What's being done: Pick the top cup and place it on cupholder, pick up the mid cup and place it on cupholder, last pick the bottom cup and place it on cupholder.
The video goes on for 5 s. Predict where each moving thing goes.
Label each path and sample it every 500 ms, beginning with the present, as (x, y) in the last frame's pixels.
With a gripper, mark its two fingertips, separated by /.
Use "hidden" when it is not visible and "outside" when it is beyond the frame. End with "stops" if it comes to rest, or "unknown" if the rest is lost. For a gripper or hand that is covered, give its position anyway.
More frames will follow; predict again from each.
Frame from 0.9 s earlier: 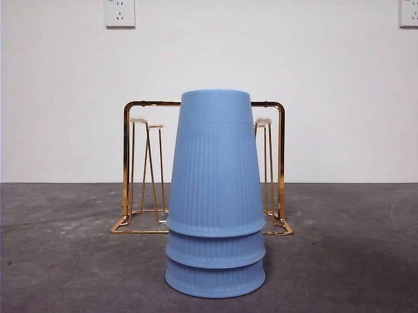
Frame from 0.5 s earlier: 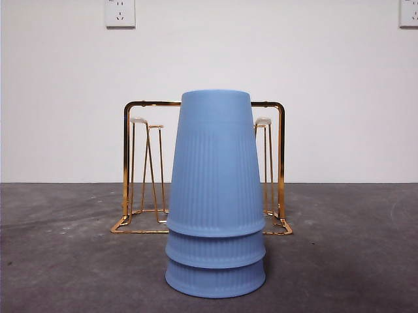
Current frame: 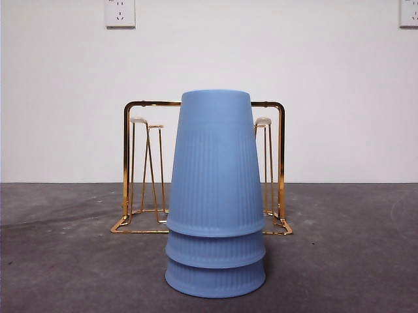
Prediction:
blue ribbed cup: (216, 164) (216, 164) (216, 164) (216, 164) (216, 164) (216, 164) (216, 164) (216, 163) (222, 148) (238, 56) (261, 44)
right gripper: outside outside outside outside (267, 3)/(303, 8) (216, 40)/(260, 63) (183, 86)/(234, 110) (182, 108)/(236, 119) (190, 93)/(240, 103) (194, 18)/(247, 34) outside

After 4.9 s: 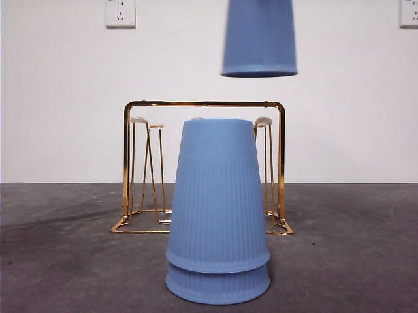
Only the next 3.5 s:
blue ribbed cup: (260, 25) (265, 93) (266, 152) (261, 159) stops
left gripper: outside outside outside outside outside (137, 63)/(182, 34) (187, 129)/(245, 115) (189, 147)/(245, 145)
right gripper: outside (238, 61)/(274, 62) (236, 119)/(271, 118) (233, 114)/(271, 116) (313, 45)/(341, 64) (366, 0)/(387, 29) outside outside

